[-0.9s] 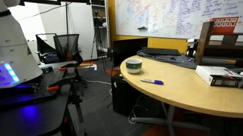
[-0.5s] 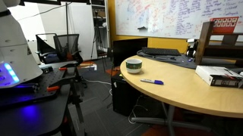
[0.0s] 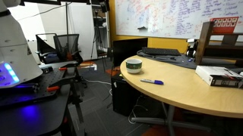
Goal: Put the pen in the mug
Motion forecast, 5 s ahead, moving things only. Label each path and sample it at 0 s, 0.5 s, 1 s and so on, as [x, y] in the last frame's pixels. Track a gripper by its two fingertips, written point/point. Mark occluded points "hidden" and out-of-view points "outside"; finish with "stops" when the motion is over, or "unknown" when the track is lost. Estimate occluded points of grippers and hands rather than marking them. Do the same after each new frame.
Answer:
gripper: [106, 13]/[109, 11] [130, 39]/[131, 35] [146, 62]/[147, 57] [152, 76]/[153, 69] [151, 83]/[152, 76] [151, 83]/[152, 80] [152, 81]/[153, 80] [151, 78]/[151, 78] [154, 79]/[154, 75] [154, 78]/[153, 72] [155, 82]/[154, 77]

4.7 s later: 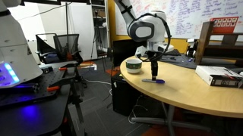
blue-capped marker pen: [153, 81] [154, 81] [154, 80] [152, 69] [139, 55] [137, 54] [138, 56] [138, 58] [137, 60] [136, 62] [136, 64]
gripper: [154, 80]/[153, 74] [154, 82]/[154, 79] [154, 83]/[153, 81] [153, 71]/[152, 70] [140, 56]/[139, 55] [132, 50]/[131, 49] [133, 55]/[132, 54] [141, 59]/[139, 58] [141, 58]/[137, 55] [129, 46]/[125, 44] [120, 38]/[116, 37]

